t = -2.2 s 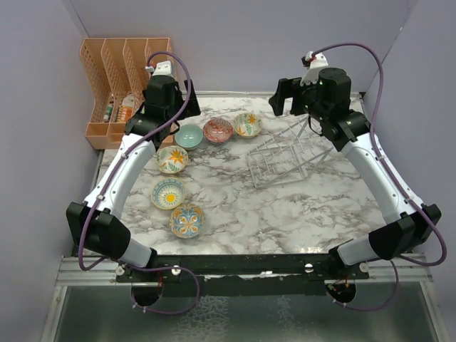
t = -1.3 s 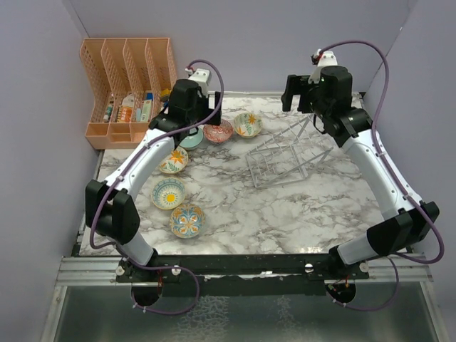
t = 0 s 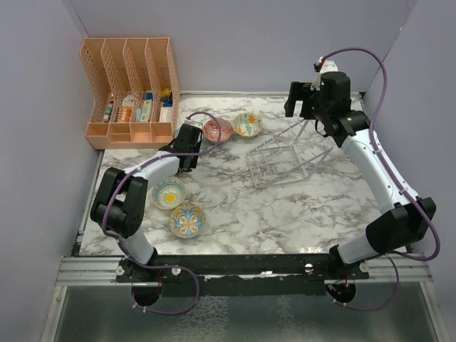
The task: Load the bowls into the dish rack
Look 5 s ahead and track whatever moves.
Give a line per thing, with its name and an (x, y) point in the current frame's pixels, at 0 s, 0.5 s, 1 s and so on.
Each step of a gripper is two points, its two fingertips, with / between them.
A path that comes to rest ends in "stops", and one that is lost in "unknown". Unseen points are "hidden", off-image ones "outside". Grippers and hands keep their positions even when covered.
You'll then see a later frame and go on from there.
white bowl with orange flower: hidden hidden hidden hidden hidden (250, 145) (262, 158) (262, 160) (263, 160) (266, 158) (269, 152)
robot's left gripper: (183, 159)/(191, 161) (181, 164)/(188, 165) (182, 163)/(183, 163) (193, 128)/(194, 128) (229, 129)/(230, 129) (253, 128)/(253, 128) (260, 146)/(260, 145) (258, 149)/(258, 149) (259, 149)/(259, 148) (262, 148)/(262, 147) (267, 140)/(266, 140)
robot's right gripper: (287, 105)/(314, 105) (286, 105)/(314, 105) (287, 105)/(314, 105) (288, 105)/(315, 105) (291, 99)/(319, 100) (301, 101)/(327, 106) (302, 105)/(327, 109) (301, 105)/(327, 109) (299, 106)/(324, 110) stops

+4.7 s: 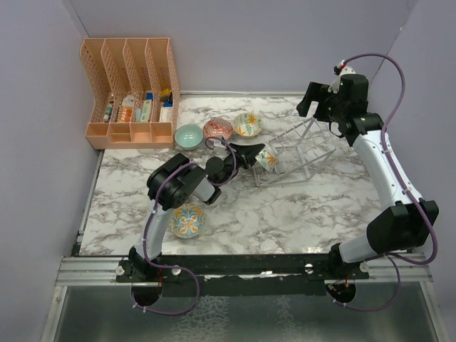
robot's left gripper: (264, 145)/(264, 144) (268, 141)/(268, 140) (268, 144)/(268, 144) (267, 147)/(267, 146) (268, 154)/(266, 146) (269, 158)/(266, 144) (266, 165)/(264, 149) (251, 155)/(248, 141) (232, 130)/(237, 121) (183, 155)/(204, 144) (174, 193)/(190, 186)
robot's right gripper: (299, 107)/(324, 111) (298, 107)/(323, 111) (297, 107)/(322, 111) (297, 106)/(322, 110) (297, 107)/(322, 111) (296, 107)/(321, 111) (296, 107)/(320, 111) (296, 106)/(321, 109) (298, 96)/(323, 99) (293, 99)/(316, 102) (288, 111)/(310, 114)

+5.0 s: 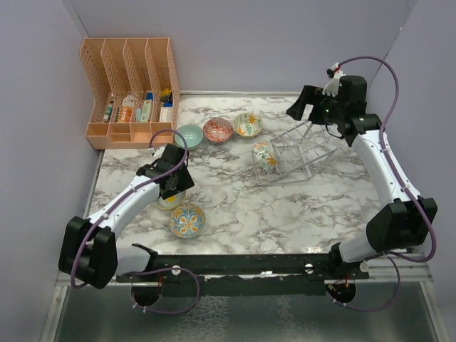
yellow-rimmed bowl with blue pattern: (168, 193) (168, 193) (173, 186) (184, 171) (211, 147) (244, 125) (260, 125) (268, 133) (273, 138) (274, 141) (274, 144)
robot's left gripper: (174, 193)/(190, 186) (183, 191)/(189, 189) (183, 188)/(187, 187) (193, 164)/(194, 164) (217, 125)/(217, 125) (237, 110)/(237, 110) (253, 118)/(252, 118) (259, 126)/(259, 126) (264, 129)/(264, 128) (265, 130)/(264, 130) (265, 133)/(265, 133)
robot's right gripper: (288, 111)/(310, 114) (290, 110)/(312, 113) (290, 109)/(313, 112) (292, 109)/(315, 112) (293, 109)/(317, 112) stops

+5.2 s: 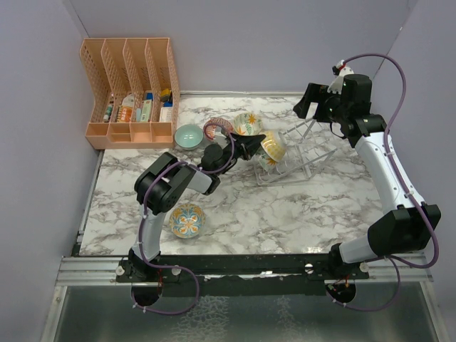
robot's left gripper: (265, 136)/(265, 136) (267, 139)/(267, 139) (270, 141)/(270, 139) (271, 144)/(271, 140) (269, 143)/(270, 138) (258, 143)/(261, 136) (241, 142)/(250, 129) (216, 159)/(233, 150) (202, 212)/(220, 209) (198, 227)/(212, 226) (202, 224)/(207, 224)

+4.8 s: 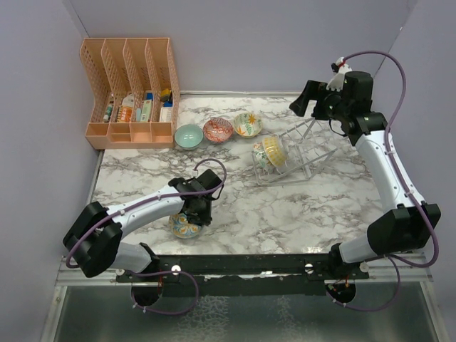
blue and orange patterned bowl: (186, 221) (185, 218) (197, 200) (219, 152) (251, 128) (275, 122) (282, 132) (286, 141) (286, 143) (286, 145) (285, 146)
robot's left gripper: (202, 225)/(208, 225) (202, 220)/(206, 221) (211, 198)/(212, 198) (226, 146)/(227, 146) (256, 116)/(256, 116) (274, 114)/(274, 114) (278, 123)/(279, 122) (278, 131)/(278, 130) (279, 134)/(279, 134) stops
robot's right gripper: (291, 105)/(314, 108) (294, 104)/(318, 106) (297, 97)/(322, 99) (299, 96)/(324, 99) (312, 85)/(338, 89) (311, 89)/(336, 94) (311, 91)/(335, 96) (311, 91)/(335, 96) (310, 92)/(334, 97) (308, 94)/(332, 99) (307, 95)/(330, 100)

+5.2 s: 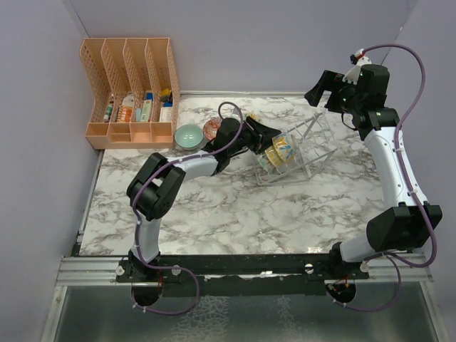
robot's left gripper: (277, 138)/(280, 132) (267, 138)/(272, 129) (245, 130)/(261, 117) (240, 120)/(256, 110) (243, 134)/(258, 124) (246, 113)/(262, 110) (243, 117)/(259, 120) (250, 125)/(264, 130) (254, 128)/(267, 135) (254, 131)/(259, 134) (257, 122)/(258, 123)
robot's right gripper: (307, 95)/(330, 100) (306, 95)/(330, 100) (306, 95)/(330, 100) (306, 95)/(329, 100) (306, 94)/(329, 99) (305, 95)/(329, 99) (303, 95)/(326, 101) (311, 85)/(335, 94) stops

